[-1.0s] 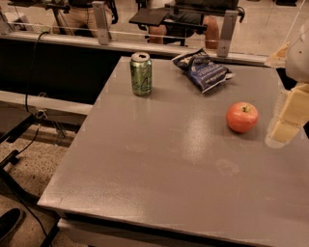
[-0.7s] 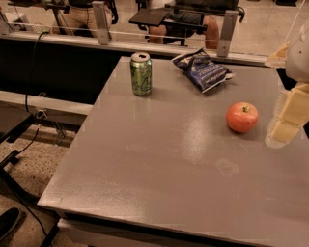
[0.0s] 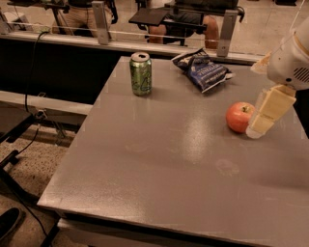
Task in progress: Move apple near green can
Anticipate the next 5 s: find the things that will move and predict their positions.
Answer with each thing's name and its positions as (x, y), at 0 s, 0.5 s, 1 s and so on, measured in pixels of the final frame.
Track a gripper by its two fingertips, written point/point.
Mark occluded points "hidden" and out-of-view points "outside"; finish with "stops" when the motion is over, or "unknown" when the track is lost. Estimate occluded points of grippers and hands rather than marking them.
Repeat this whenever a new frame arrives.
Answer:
red apple: (242, 117) (242, 117) (242, 117) (242, 117) (241, 116) (232, 113) (210, 104) (185, 93) (168, 86) (161, 89) (159, 92)
robot gripper: (252, 135)/(253, 69) (240, 134)/(242, 78) (243, 136)/(244, 83) (246, 135)/(245, 91) (243, 129)/(240, 105) (234, 127)/(231, 102) (212, 117)/(210, 94) (186, 106)/(186, 83) (168, 98)/(168, 77) (162, 100)/(163, 80) (159, 104)/(161, 83)

